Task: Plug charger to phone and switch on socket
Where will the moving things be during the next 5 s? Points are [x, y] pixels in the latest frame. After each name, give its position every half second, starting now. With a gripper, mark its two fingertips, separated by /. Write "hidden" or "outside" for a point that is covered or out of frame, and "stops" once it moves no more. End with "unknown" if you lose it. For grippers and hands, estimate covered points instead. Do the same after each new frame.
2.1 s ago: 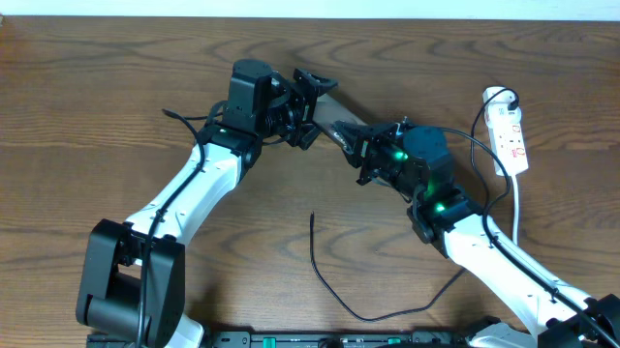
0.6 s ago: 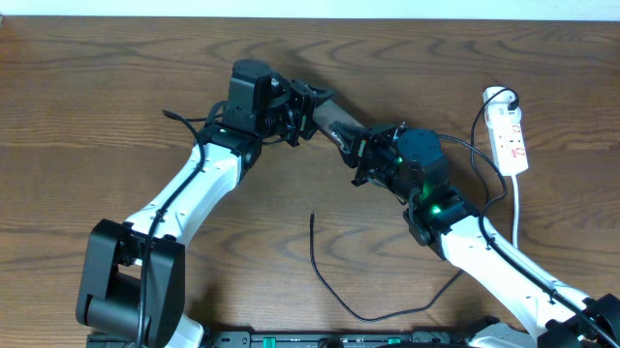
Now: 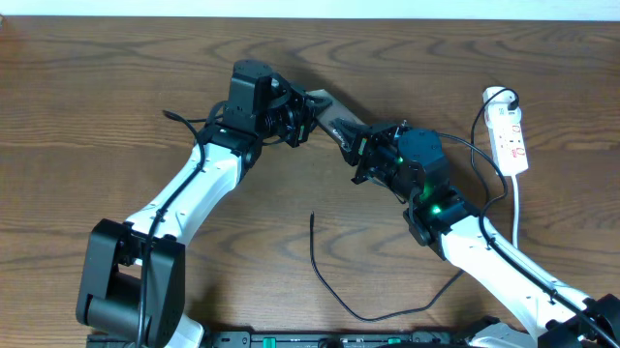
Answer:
Galaxy smartphone: [347, 133] [341, 124] [241, 99] [189, 120] [164, 130] stops
robot's left gripper: [329, 104]/[330, 102] [324, 101]/[324, 99] [239, 79]/[239, 78] [194, 101]/[194, 100] [161, 107]/[161, 106] stops
robot's right gripper: [335, 124]/[334, 125] [335, 109]/[327, 144] [330, 110]/[341, 137] [321, 134]/[354, 147] [297, 185]/[340, 190] [302, 205]/[346, 212] [297, 222]/[342, 227] [302, 225]/[346, 233] [301, 226]/[344, 234] [307, 226]/[340, 233] [318, 228]/[331, 230]

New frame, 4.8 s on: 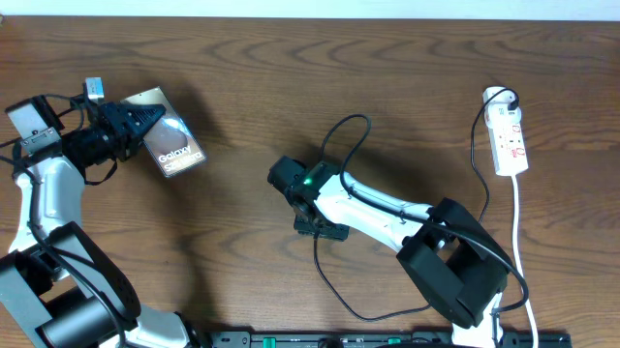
Galaxy smartphone: [165, 132] [165, 132] [165, 132] [165, 132] [165, 132] [168, 129] [177, 117] [188, 98] [203, 73] [207, 68] [211, 62]
black charger cable: [423, 230] [425, 228] [425, 227] [426, 226] [408, 211] [392, 198] [390, 195] [387, 193] [384, 193] [383, 189] [382, 185]
robot's left gripper: [162, 110]/[163, 109] [162, 110]/[163, 109] [162, 110]/[163, 109] [162, 110]/[163, 109] [163, 110]/[163, 109] [164, 110]/[164, 109] [177, 90]/[178, 90] [191, 75]/[191, 75] [201, 44]/[201, 44] [195, 36]/[196, 36] [212, 36]/[212, 36]
robot's right gripper: [315, 227]/[335, 231] [316, 225]/[333, 228] [325, 217]/[336, 220] [330, 219]/[330, 219] [294, 186]/[294, 186] [267, 157]/[267, 157] [263, 148]/[263, 148] [259, 151]/[259, 151] [251, 152]/[251, 152] [249, 137]/[249, 137] [249, 135]/[249, 135]

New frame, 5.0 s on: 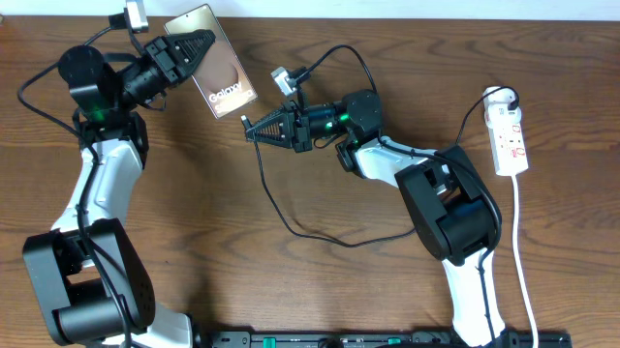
Galaxy smartphone: [211, 62] [216, 64] [220, 65] [221, 66] [221, 65] [220, 64] [221, 64] [224, 65] [227, 74] stops
robot's left gripper: [212, 36]/[212, 36] [220, 40]/[220, 39] [223, 40]/[223, 40] [223, 41]/[224, 40] [223, 41]/[224, 40] [223, 40]/[223, 40] [223, 40]/[223, 39] [228, 40]/[228, 40] [234, 51]/[234, 51] stops

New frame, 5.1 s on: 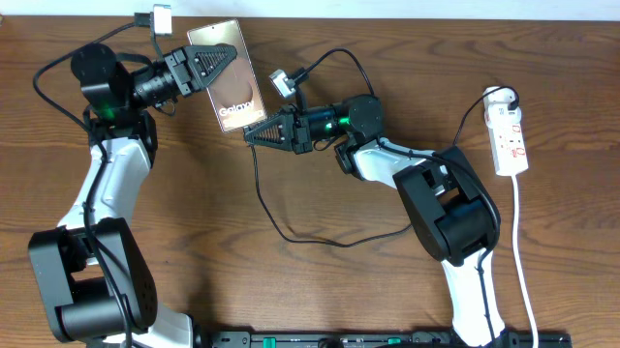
Galaxy smartphone: [228, 76] [229, 79] [197, 83] [176, 87] [187, 108] [228, 148] [253, 174] [254, 176] [254, 177] stops
black charger cable: [381, 188] [381, 189] [367, 185] [357, 184] [359, 193] [379, 214] [391, 228] stops
robot's left gripper: [235, 52]/[235, 52] [235, 55]/[235, 55] [184, 56]/[184, 55] [178, 62]/[178, 62] [190, 86]/[190, 85] [233, 139]/[234, 138] [256, 159]/[257, 158] [256, 161]/[257, 160] [257, 161]/[258, 161] [252, 166]/[263, 161] [245, 171]/[257, 165]
robot's right gripper: [249, 137]/[249, 137] [250, 128]/[247, 121] [252, 131]/[248, 119] [262, 131]/[274, 136] [303, 114]/[339, 116] [321, 109]/[365, 110] stops

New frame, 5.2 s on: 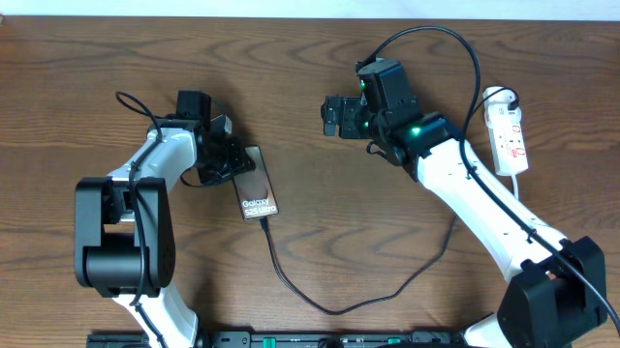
robot's left gripper: [238, 174]/[252, 168] [223, 175]/[245, 166] [214, 174]/[248, 163] [199, 134]/[238, 124] [188, 127]/[230, 119] [188, 127]/[231, 119] [189, 129]/[231, 121] [189, 130]/[231, 122] stops
robot's right gripper: [324, 109]/[369, 111] [324, 110]/[369, 111] [324, 110]/[369, 112] [324, 110]/[369, 112] [370, 110]/[415, 119] [516, 105]/[561, 132] [501, 120]/[538, 130] [496, 114]/[533, 121] [486, 121]/[520, 127] [482, 120]/[515, 125] [482, 119]/[515, 124]

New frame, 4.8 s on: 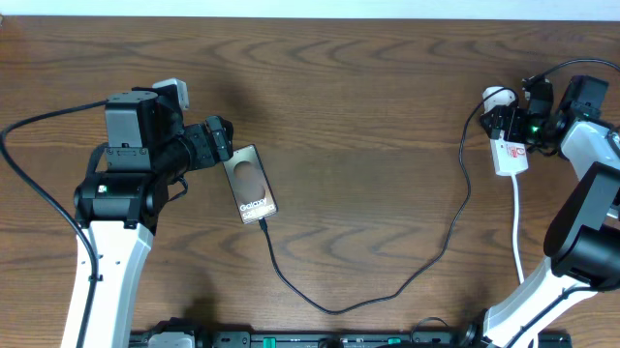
robot's right gripper: [482, 119]/[515, 124] [482, 119]/[515, 126] [481, 118]/[514, 126] [480, 117]/[514, 125] [481, 116]/[513, 124] [480, 118]/[512, 126] [480, 118]/[512, 127] [488, 133]/[523, 147] [524, 123]/[568, 148] [525, 125]/[569, 153] [526, 125]/[569, 153]

